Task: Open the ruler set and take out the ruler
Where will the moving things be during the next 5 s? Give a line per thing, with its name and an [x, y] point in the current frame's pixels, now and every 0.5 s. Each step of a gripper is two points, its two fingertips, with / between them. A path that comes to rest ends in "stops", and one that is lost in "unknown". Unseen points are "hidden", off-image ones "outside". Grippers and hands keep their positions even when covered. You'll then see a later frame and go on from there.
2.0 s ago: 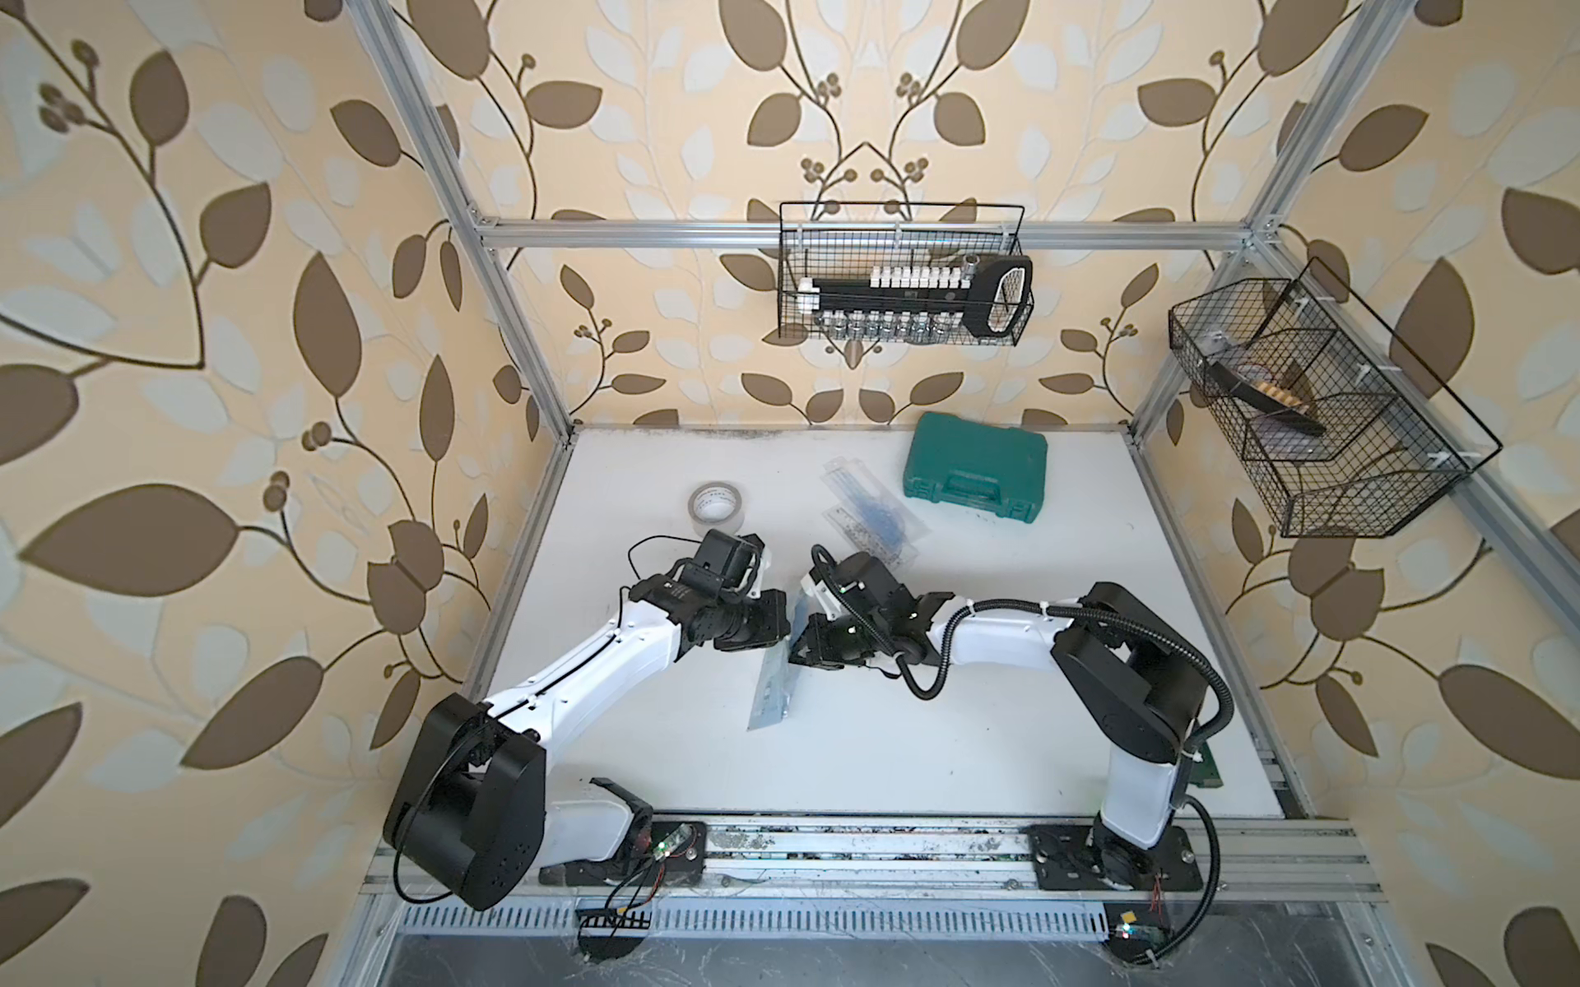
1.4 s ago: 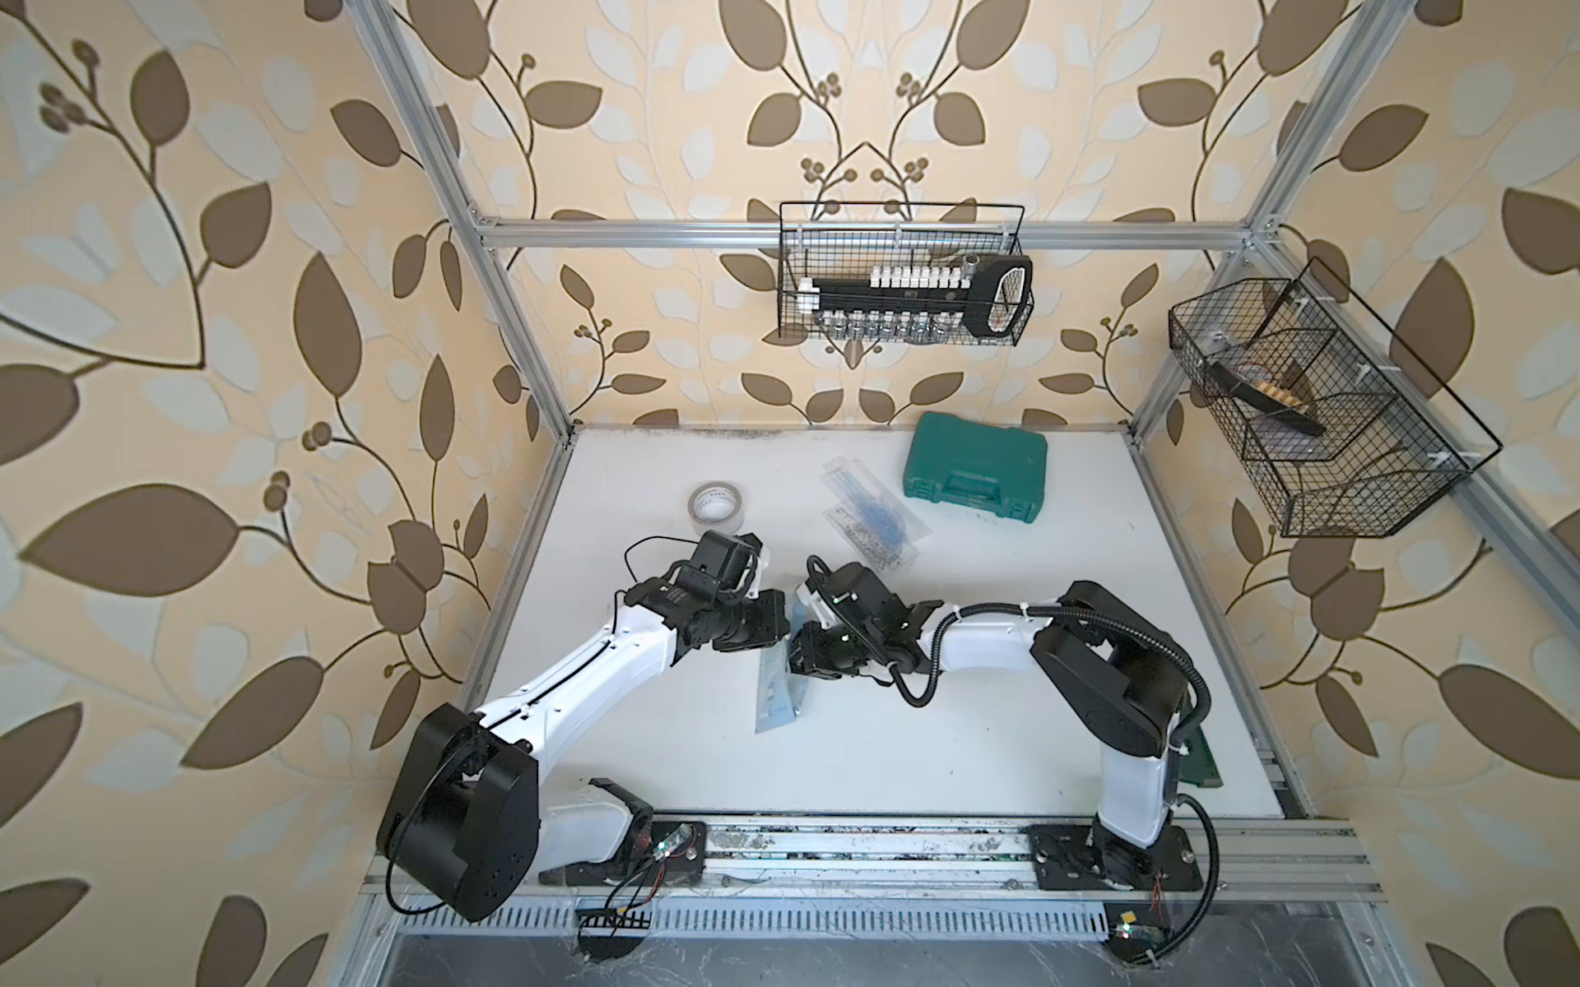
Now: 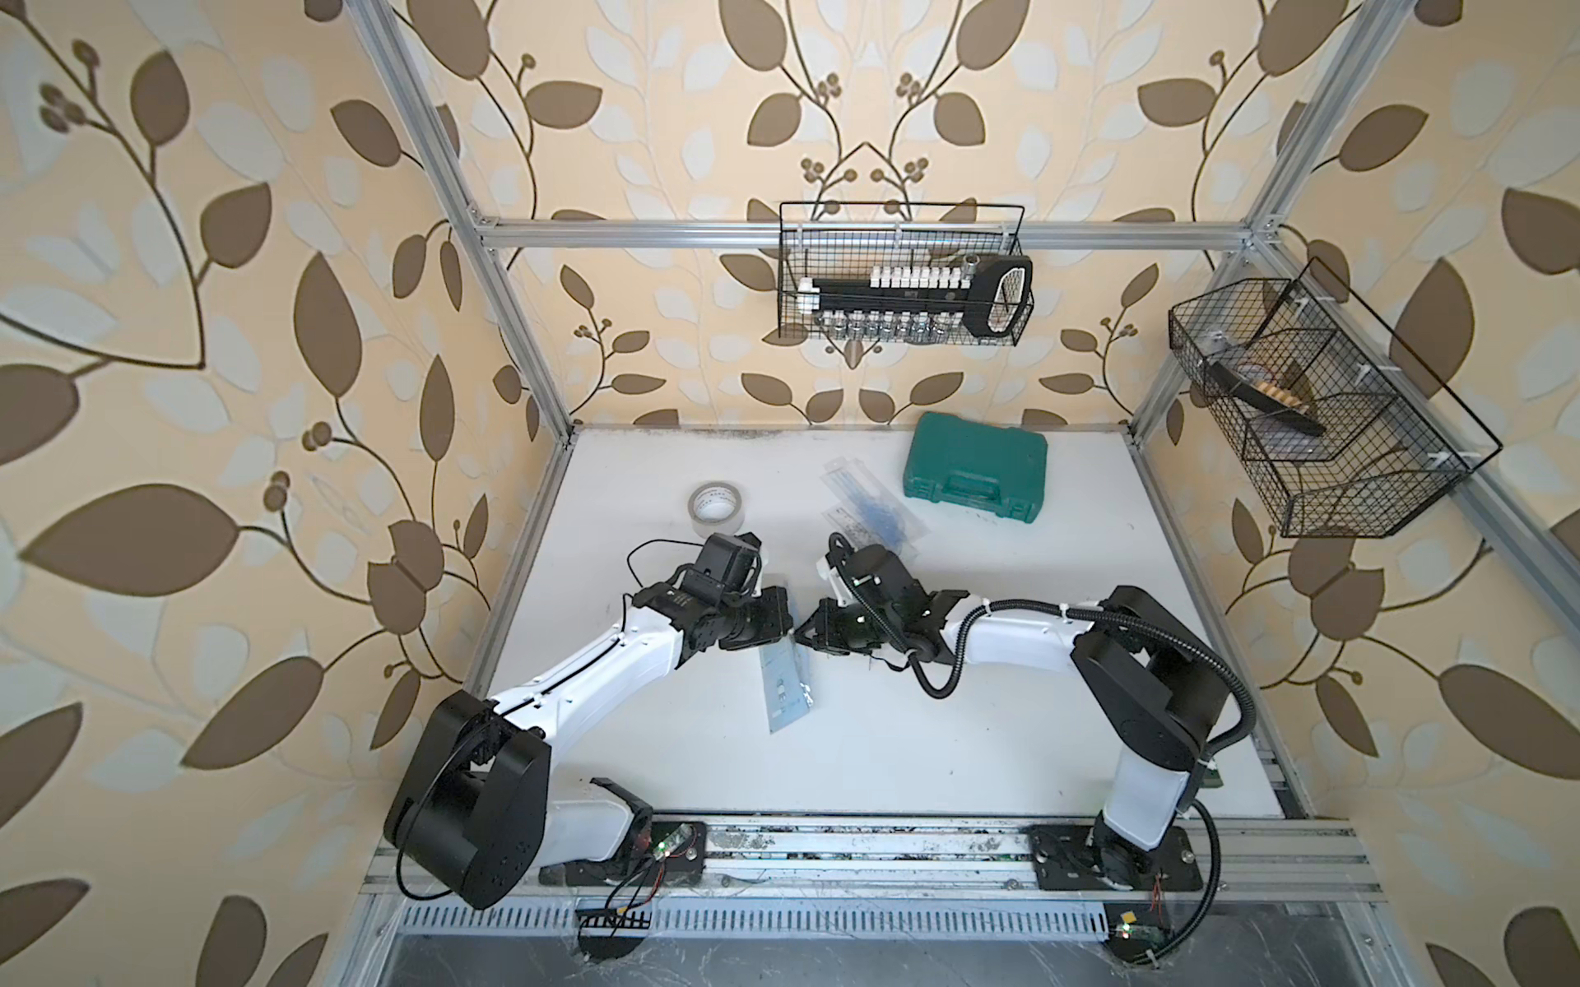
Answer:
blue ruler set sleeve: [783, 664] [785, 657] [787, 656] [784, 653] [780, 649] [778, 649] [781, 649] [774, 627] [749, 606] [729, 611] [728, 614]
clear protractor: hidden hidden hidden hidden hidden [800, 657] [812, 646] [825, 622] [812, 609] [783, 619] [787, 629]
robot's left gripper: [790, 623]/[792, 623] [790, 620]/[792, 620] [790, 620]/[792, 620] [791, 618]/[793, 617] [791, 616]/[793, 615] [788, 614]/[790, 614] [784, 613]/[786, 612] [779, 611]/[781, 610] [737, 584]/[739, 584] [721, 596]/[723, 596] [721, 599]/[724, 598]
robot's right gripper: [796, 637]/[796, 637] [807, 637]/[808, 637] [797, 654]/[803, 655] [786, 672]/[797, 673] [781, 674]/[782, 674] [789, 654]/[789, 654] [810, 645]/[811, 645] [838, 614]/[838, 614] [816, 605]/[816, 605] [781, 617]/[782, 617] [795, 624]/[799, 626]

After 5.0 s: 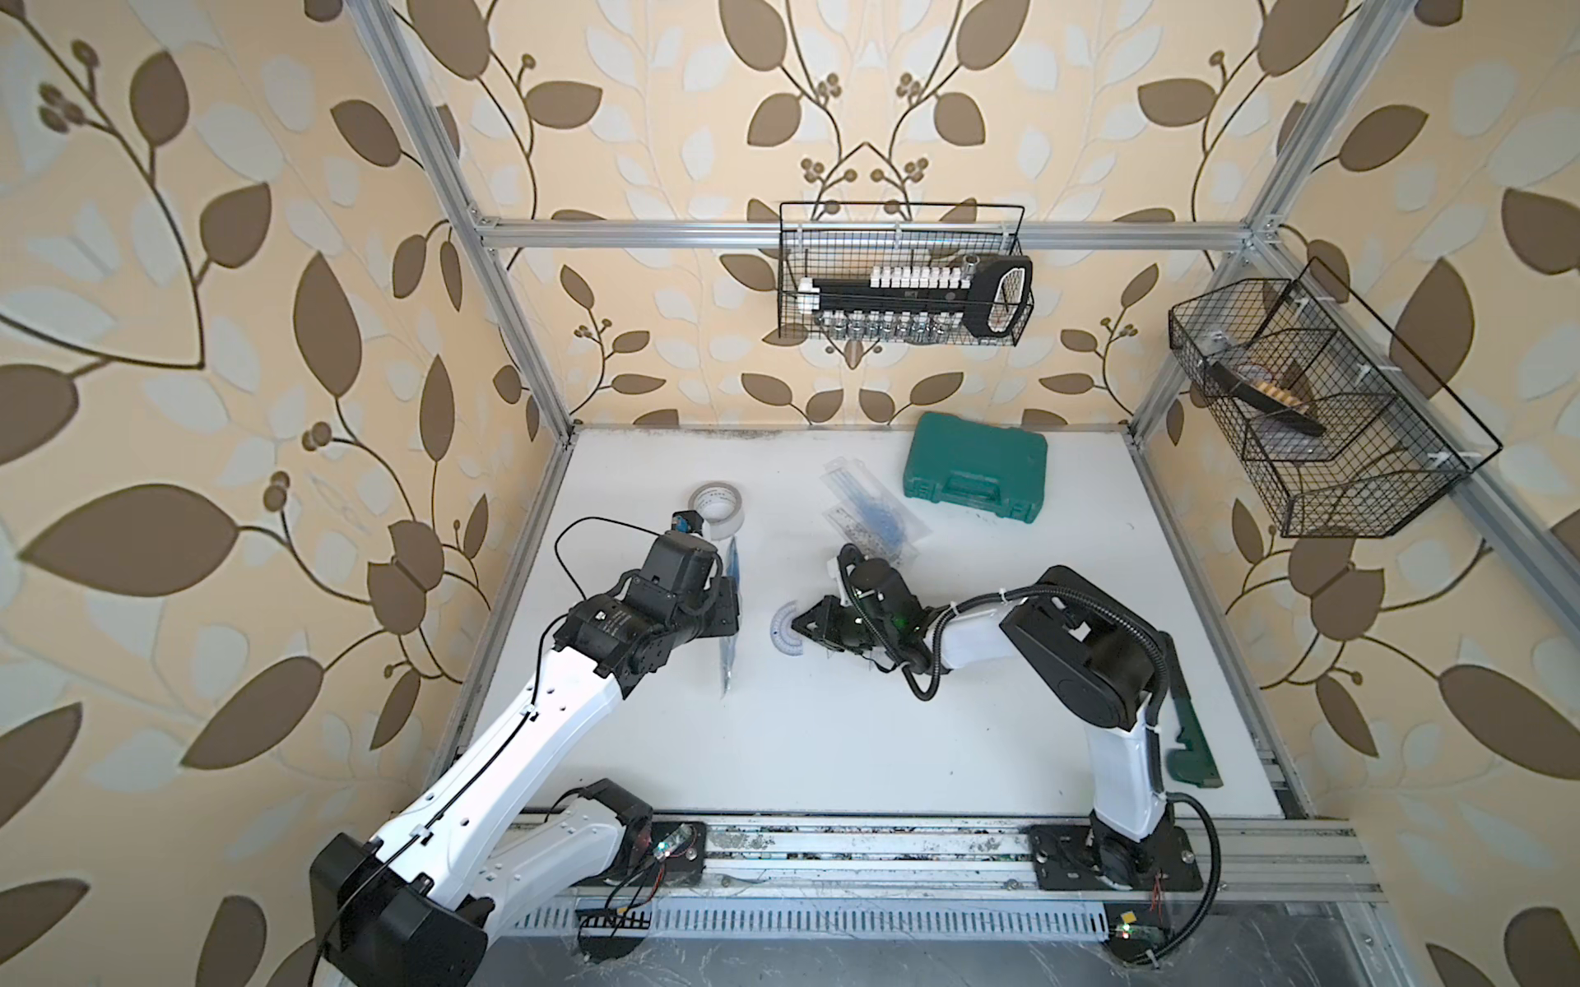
blue ruler set sleeve: [728, 614] [741, 617] [760, 622] [768, 628] [771, 632] [774, 632] [779, 632] [784, 630] [770, 629] [741, 642] [723, 654]
clear straight ruler: hidden hidden hidden hidden hidden hidden hidden [787, 614] [811, 572] [812, 569] [785, 607]
robot's left gripper: [721, 599]/[724, 598] [734, 602]/[736, 602] [753, 606]/[756, 606] [757, 604]/[760, 604] [763, 608]/[765, 608] [766, 604]/[768, 604] [765, 603]/[767, 602] [764, 603]/[767, 603] [763, 601]/[766, 600] [725, 580]/[727, 580] [686, 568]/[688, 568]
robot's right gripper: [795, 624]/[799, 626] [805, 603]/[805, 603] [770, 601]/[770, 601] [767, 618]/[767, 618] [765, 619]/[772, 619] [753, 623]/[761, 624] [754, 618]/[755, 618] [781, 601]/[782, 601] [809, 559]/[810, 559] [814, 543]/[814, 543] [774, 601]/[774, 601]

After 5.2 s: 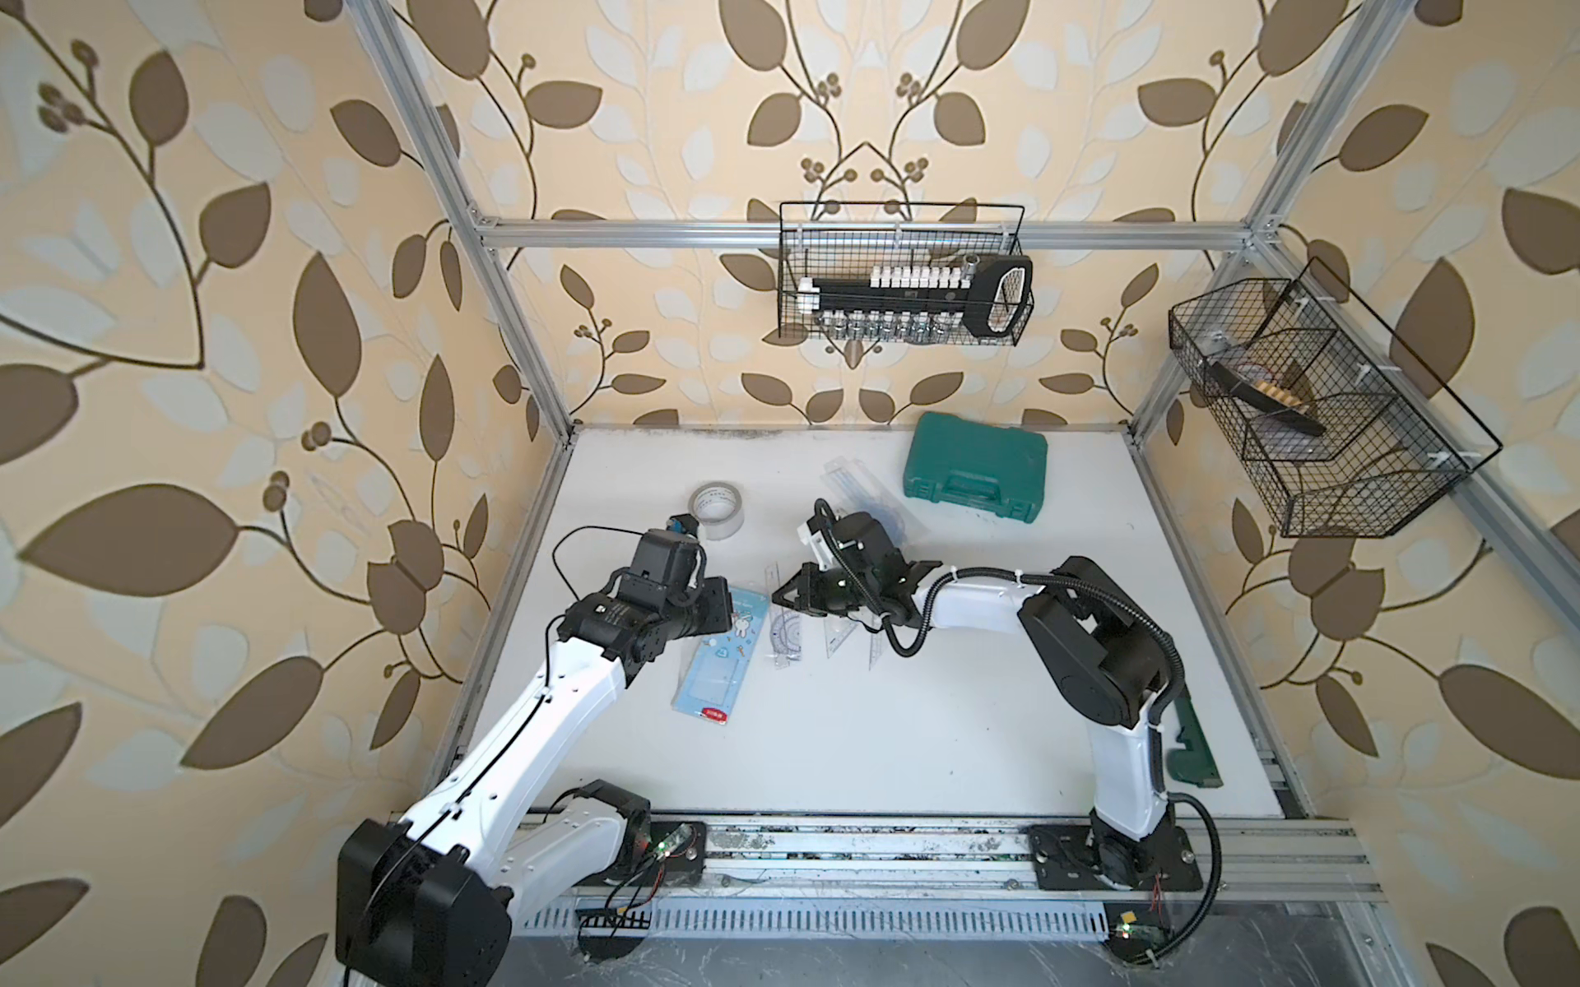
blue ruler set sleeve: [723, 654] [723, 654] [723, 654] [718, 653] [690, 655] [657, 664] [642, 671] stops
clear straight ruler: [778, 614] [805, 600] [811, 601] [813, 600] [815, 597] [790, 606] [756, 620] [747, 632] stops
robot's left gripper: [717, 603]/[729, 602] [754, 638]/[762, 637] [762, 650]/[765, 649] [761, 649]/[764, 648] [720, 644]/[724, 643] [667, 671]/[670, 670] [657, 656]/[668, 650] [657, 631]/[682, 617] [663, 622]/[692, 606] [702, 594]/[739, 578] [772, 572]/[817, 561]
robot's right gripper: [775, 597]/[776, 597] [804, 584]/[804, 584] [811, 582]/[811, 583] [814, 585]/[814, 585] [814, 579]/[814, 579] [799, 577]/[799, 577] [751, 602]/[752, 602] [744, 615]/[744, 615] [745, 596]/[757, 600] [851, 513]/[873, 514] [922, 515]/[942, 524]

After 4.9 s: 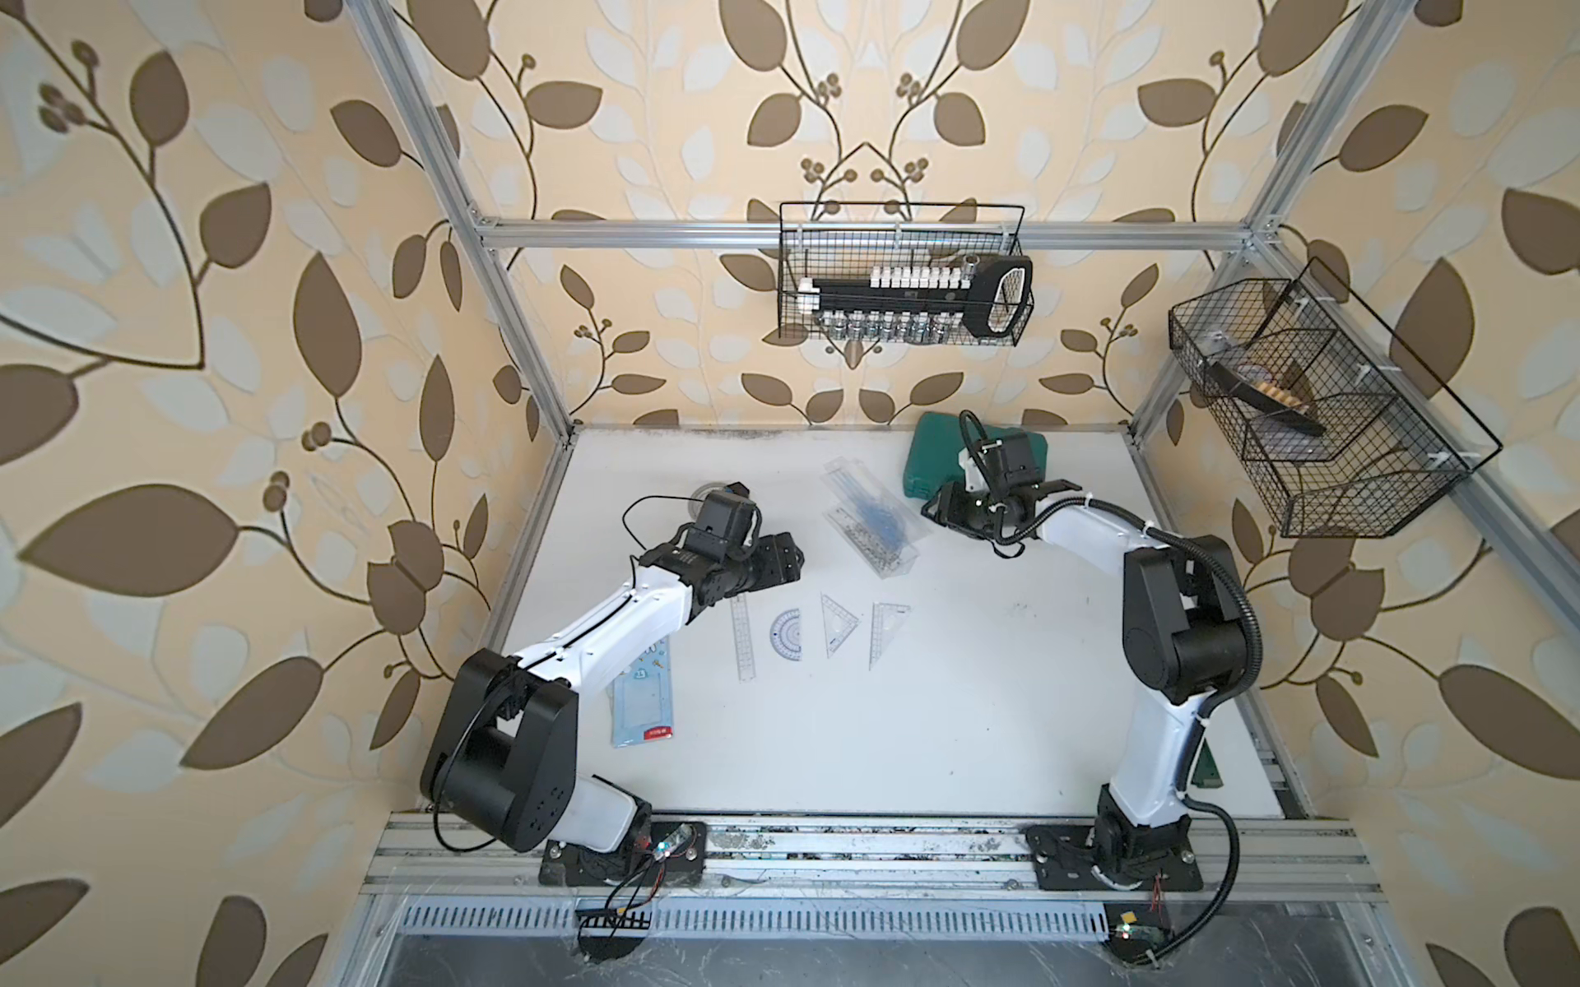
clear pouch with blue rulers: [874, 508] [874, 508] [874, 506] [876, 503] [902, 498] [911, 508] [899, 518] [884, 521] [895, 523] stops
robot's left gripper: [760, 570]/[804, 559] [790, 576]/[838, 567] [790, 575]/[838, 566] [787, 557]/[840, 548] [787, 504]/[830, 493] [812, 478]/[836, 479] [824, 475]/[839, 486] [835, 472]/[844, 484] [874, 492]/[874, 510] stops
robot's right gripper: [924, 511]/[945, 519] [916, 526]/[930, 535] [913, 520]/[914, 520] [915, 513]/[915, 513] [934, 484]/[934, 484] [935, 501]/[935, 501] stops

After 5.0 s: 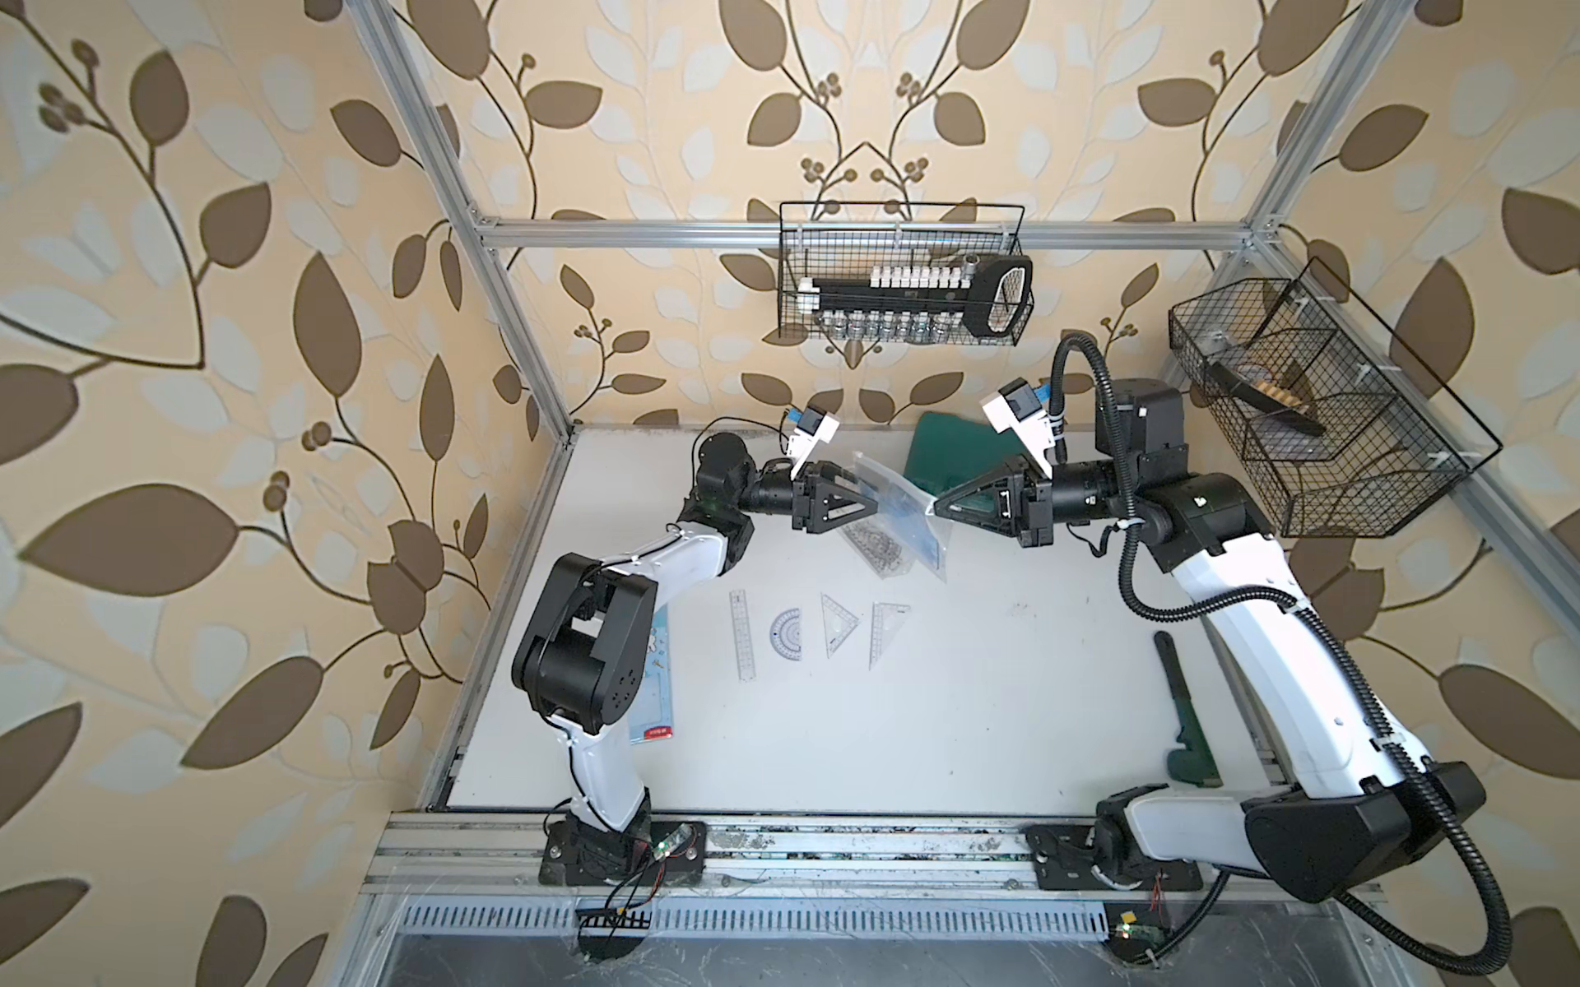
clear pouch with blue rulers: [899, 513] [908, 513] [901, 513] [895, 512] [887, 509] [881, 511] [881, 522] [885, 540] [890, 553] [894, 565] [876, 558]
robot's left gripper: [878, 492]/[876, 507] [868, 502]/[866, 514] [860, 493]/[858, 508] [854, 495]/[854, 512] [849, 496]/[850, 505] [847, 500]/[847, 502] [852, 503]/[853, 505] [858, 530]/[859, 532] [861, 537]/[861, 539] stops
robot's right gripper: [936, 506]/[936, 506] [959, 497]/[959, 496] [961, 505]/[962, 505] [966, 502]/[966, 502] [967, 502]/[967, 502] [965, 505]/[970, 499] [944, 503]/[952, 486] [878, 499]/[882, 486] [857, 511]/[858, 504] [847, 515]/[847, 515] [848, 520]/[848, 519]

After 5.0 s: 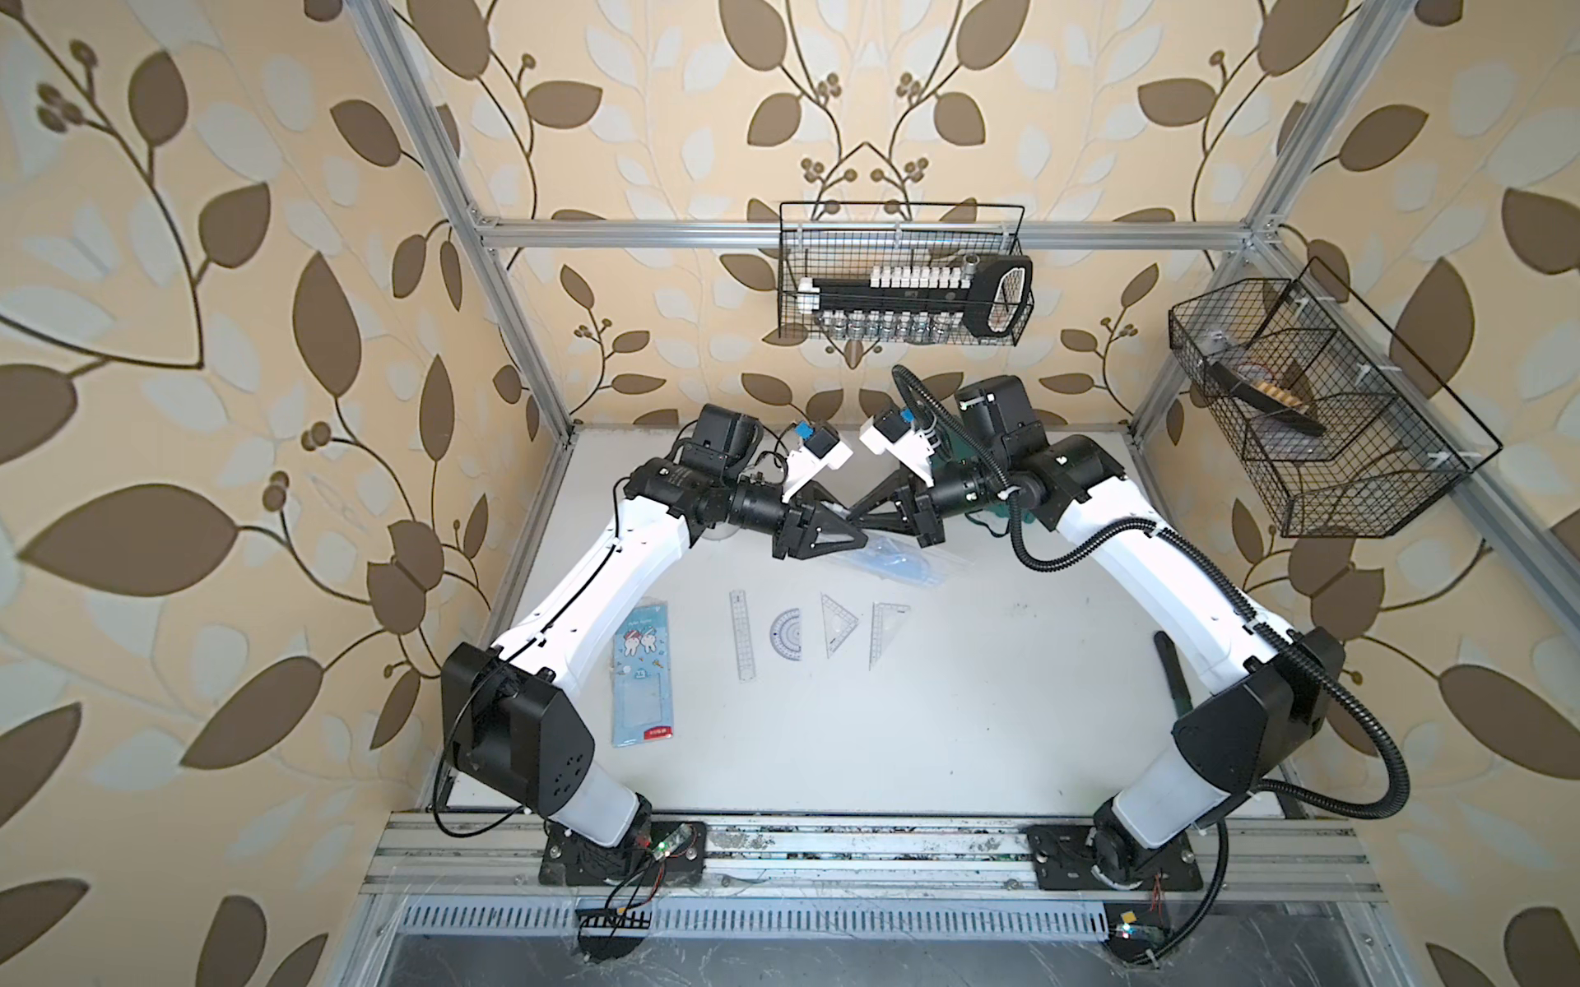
robot's right gripper: [848, 520]/[848, 519] [866, 512]/[866, 512] [865, 513]/[865, 512] [872, 521]/[873, 511] [875, 538]/[878, 525] [886, 531]/[889, 517] [877, 524]/[879, 511] [872, 530]/[873, 517] stops

